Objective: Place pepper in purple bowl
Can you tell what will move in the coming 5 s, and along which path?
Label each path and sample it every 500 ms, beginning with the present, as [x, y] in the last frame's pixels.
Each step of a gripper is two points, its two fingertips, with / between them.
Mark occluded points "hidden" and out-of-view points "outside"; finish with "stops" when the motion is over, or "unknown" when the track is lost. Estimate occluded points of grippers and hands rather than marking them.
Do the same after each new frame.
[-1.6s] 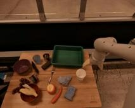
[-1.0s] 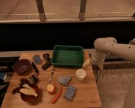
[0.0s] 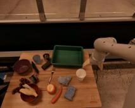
robot's right gripper: [84, 68]/[99, 69] [84, 68]/[99, 69] [83, 68]/[98, 69] [68, 74]/[82, 71] [58, 81]/[72, 76] [57, 82]/[72, 76] [50, 90]/[64, 82] [50, 94]/[64, 86] [51, 95]/[65, 88] [51, 97]/[64, 90] [51, 97]/[64, 91]

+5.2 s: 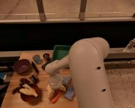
long red pepper: [57, 95] [59, 96] [59, 96] [60, 95] [60, 85] [57, 72] [48, 61] [43, 57] [42, 57] [31, 57] [23, 58]
red-yellow apple: [52, 88] [53, 87] [55, 86] [56, 84] [56, 80] [55, 77] [57, 75] stops
robot's right gripper: [50, 99]/[64, 92] [53, 98]/[61, 94] [57, 95]/[58, 95] [58, 93]/[59, 92] [60, 83]/[60, 82] [58, 69]/[59, 69] [46, 57]/[47, 57] [43, 55]/[44, 55] [42, 56]/[42, 55] [30, 55]/[31, 55] [22, 57]/[22, 57]

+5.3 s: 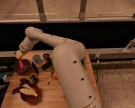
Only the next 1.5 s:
long red pepper: [20, 60] [18, 61] [17, 61] [17, 61]
robot's right gripper: [18, 58]/[19, 58] [16, 59]/[17, 59] [13, 61]/[19, 58] [11, 62]/[21, 56]

